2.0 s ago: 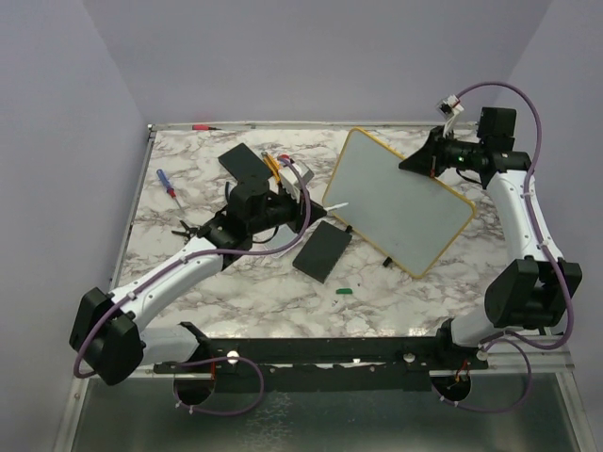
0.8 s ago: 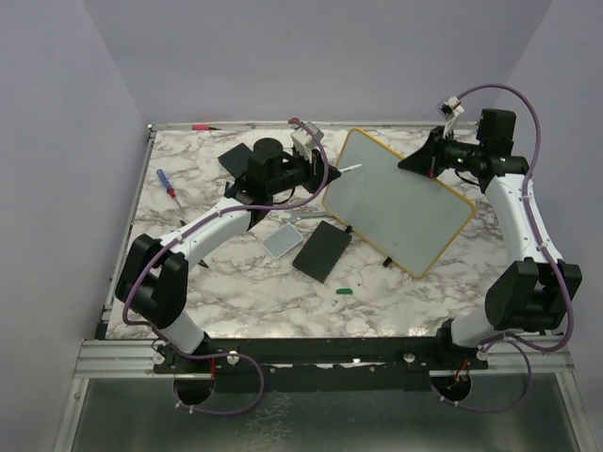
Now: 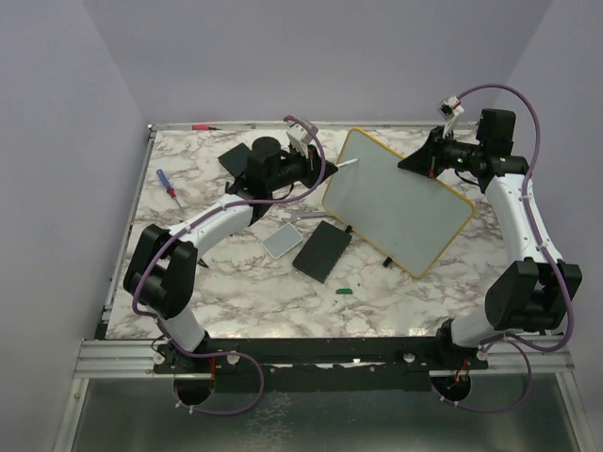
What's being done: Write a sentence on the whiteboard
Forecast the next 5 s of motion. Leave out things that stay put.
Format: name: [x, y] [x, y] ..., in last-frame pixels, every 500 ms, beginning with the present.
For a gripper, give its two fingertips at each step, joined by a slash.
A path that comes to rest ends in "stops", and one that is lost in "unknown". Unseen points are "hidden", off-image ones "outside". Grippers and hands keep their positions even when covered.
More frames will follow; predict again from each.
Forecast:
white marker pen: [345, 164] [343, 165] [340, 170] [339, 175] [342, 177] [340, 174] [342, 174] [344, 174] stops
robot's left gripper: [335, 165]/[336, 166] [332, 167]/[333, 167] [328, 174]/[329, 175] [329, 177]/[330, 178] [332, 179]/[333, 180] [330, 177]/[331, 178] [332, 177]/[333, 178] [333, 177]/[335, 177] stops

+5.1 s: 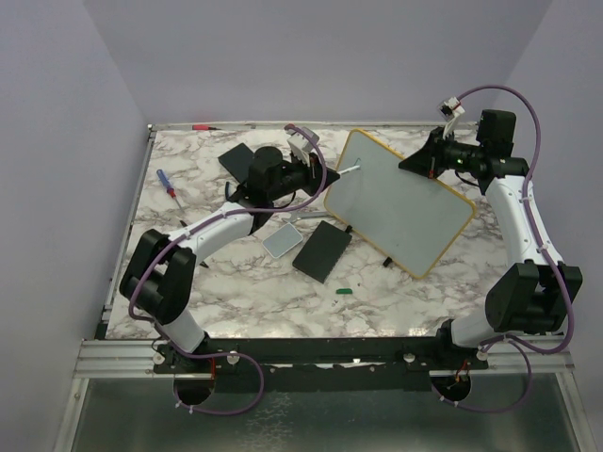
white marker pen: [348, 170] [347, 169] [347, 172] [346, 173] [345, 176] [343, 174] [342, 173] [348, 176] [355, 181] stops
robot's left gripper: [337, 173]/[338, 174] [337, 171]/[338, 172] [337, 174]/[338, 175] [337, 175]/[338, 176] [335, 178]/[336, 179] [333, 182]/[334, 183] [332, 177]/[334, 178] [335, 176]/[336, 177] [346, 183]/[347, 184] stops

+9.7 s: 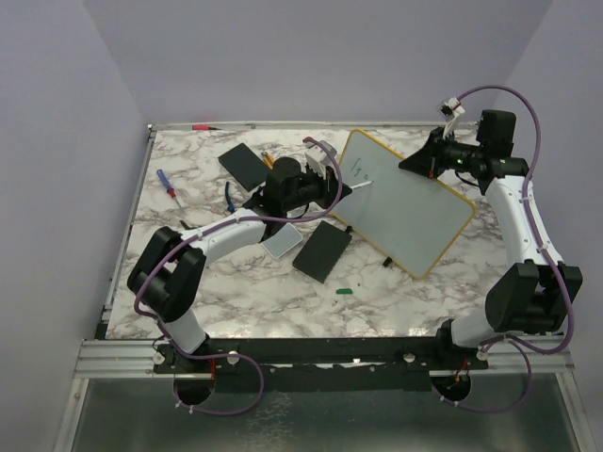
white marker pen: [359, 186] [359, 187] [360, 189] [359, 186] [357, 182] [364, 189] [369, 194] [370, 189] [367, 191] stops
robot's left gripper: [348, 186]/[350, 187] [349, 189]/[350, 190] [350, 190]/[352, 191] [350, 189]/[351, 190] [349, 183]/[350, 184] [355, 190]/[356, 191] [360, 197]/[361, 198] [361, 190]/[362, 191] [358, 193]/[359, 194] stops

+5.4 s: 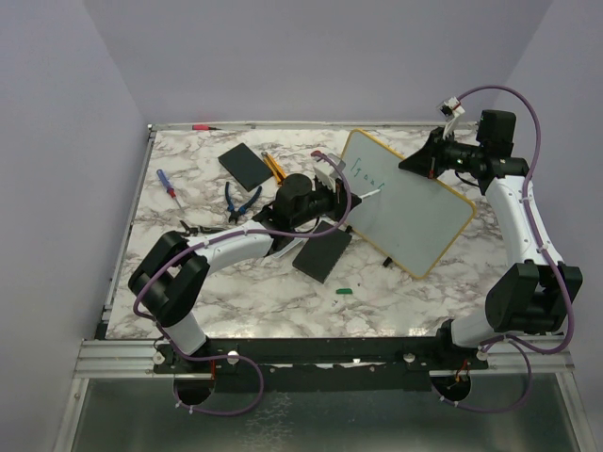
white marker pen: [368, 195] [372, 183] [376, 177] [372, 186] [369, 195] [368, 199] [371, 201] [370, 197] [373, 195] [387, 198] [387, 200]
robot's left gripper: [359, 197]/[360, 198] [363, 186]/[364, 187] [366, 179]/[368, 180] [361, 190]/[363, 191] [358, 198]/[359, 199] [360, 202]/[361, 203] [362, 205]/[363, 205] [361, 201]/[362, 202] [363, 198]/[365, 199] [377, 201]/[378, 202] [377, 202]/[379, 203]

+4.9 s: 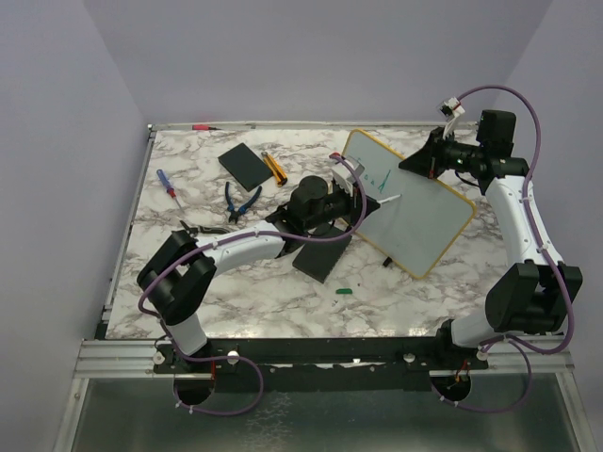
white marker pen: [387, 200] [386, 204] [384, 209] [387, 206] [391, 202] [392, 205] [393, 206] [393, 209] [389, 214] [392, 209] [395, 205]
robot's left gripper: [377, 202]/[378, 203] [377, 203]/[378, 205] [373, 210]/[374, 211] [378, 204]/[380, 205] [380, 204]/[382, 205] [383, 208]/[384, 209] [383, 209]/[385, 210] [383, 210]/[384, 212] [379, 216]/[381, 217] [383, 208]/[384, 209] [387, 206]/[388, 207]

